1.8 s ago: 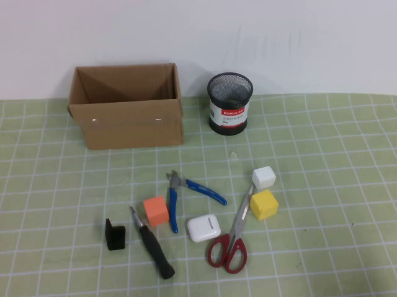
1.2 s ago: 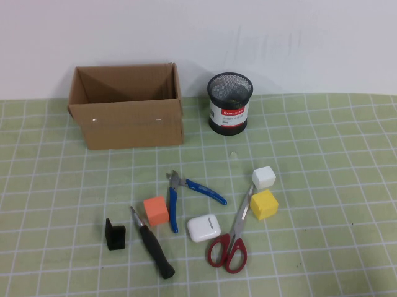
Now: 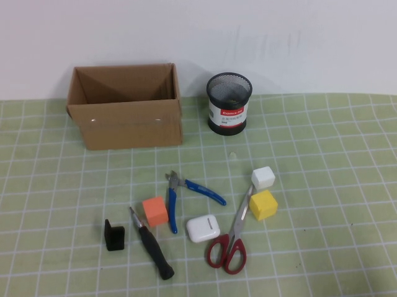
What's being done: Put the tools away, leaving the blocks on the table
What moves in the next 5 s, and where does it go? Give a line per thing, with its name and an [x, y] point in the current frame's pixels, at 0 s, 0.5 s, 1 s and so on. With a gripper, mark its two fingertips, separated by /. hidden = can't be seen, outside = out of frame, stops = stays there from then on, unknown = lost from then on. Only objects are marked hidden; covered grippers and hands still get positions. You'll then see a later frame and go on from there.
black-handled screwdriver: [153, 246] [153, 246] [153, 246] [153, 246] [153, 246] [152, 247] [149, 246] [167, 187] [230, 89] [225, 63] [223, 55]
orange cube: [156, 210] [156, 210] [156, 210] hidden hidden hidden [164, 207] [161, 204] stops
robot's left gripper: outside outside [110, 245]/[110, 245] [176, 245]/[187, 248] [144, 241]/[169, 242] [143, 244]/[166, 245] [147, 240]/[158, 241] [166, 180]/[178, 183] [227, 88]/[238, 93] [224, 41]/[233, 45] [227, 49]/[235, 52]

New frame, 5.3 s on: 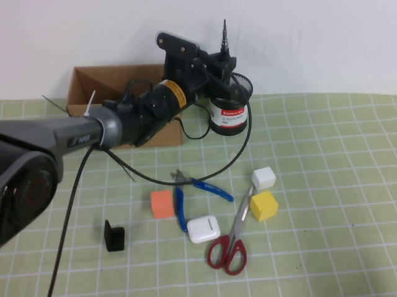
black-handled screwdriver: [225, 67] [225, 93] [234, 96] stops
robot's left gripper: [225, 59]/[233, 62] [223, 66]/[236, 72] [177, 49]/[178, 49] [135, 89]/[135, 89] [44, 176]/[44, 176] outside outside outside outside outside outside

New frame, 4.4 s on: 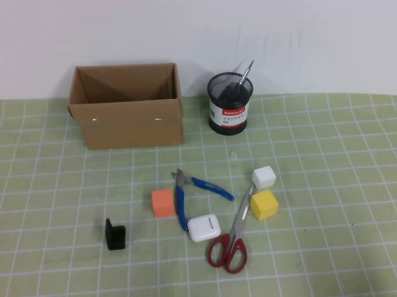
blue-handled pliers: [195, 194] [195, 194] [195, 194] [195, 194] [195, 194] [195, 194] [195, 194] [195, 194] [195, 194] [196, 191] [179, 150]
robot's right gripper: outside outside outside outside outside outside [258, 180]/[260, 179] [212, 183]/[220, 171] [204, 186]/[211, 174] [208, 186]/[211, 182] [207, 151]/[210, 149]

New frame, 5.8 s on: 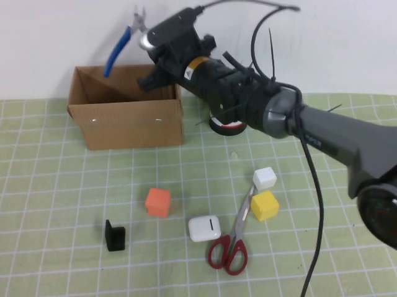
blue-handled pliers: [135, 43] [129, 70] [137, 89] [139, 93] stops
red-handled scissors: [233, 238] [233, 238] [233, 238] [233, 238] [233, 238] [233, 238] [233, 238] [239, 239] [248, 245] [223, 168] [192, 105]
robot's right gripper: [152, 51]/[155, 49] [145, 70]/[149, 67] [145, 69]/[155, 62] [217, 112]/[217, 112] [239, 211]/[256, 207] [226, 220]/[245, 219] [230, 221]/[249, 220] [237, 224]/[243, 224] [237, 226]/[241, 225] [220, 152]/[224, 150] [138, 38]/[141, 35]

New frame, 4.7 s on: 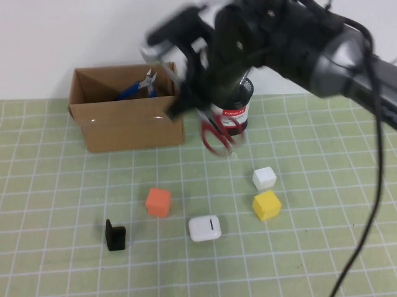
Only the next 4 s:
red-handled scissors: [205, 114] [182, 99] [160, 84] [146, 75] hidden hidden hidden hidden hidden
cardboard box: [127, 106] [130, 107] [133, 107] stops
robot's right gripper: [191, 98]/[194, 96] [122, 36]/[124, 33] [129, 51]/[131, 47] [134, 65]/[137, 56] [135, 49]/[139, 43] [182, 30]/[183, 30] [187, 17]/[188, 17] [222, 17]/[222, 17] [364, 127]/[364, 127]

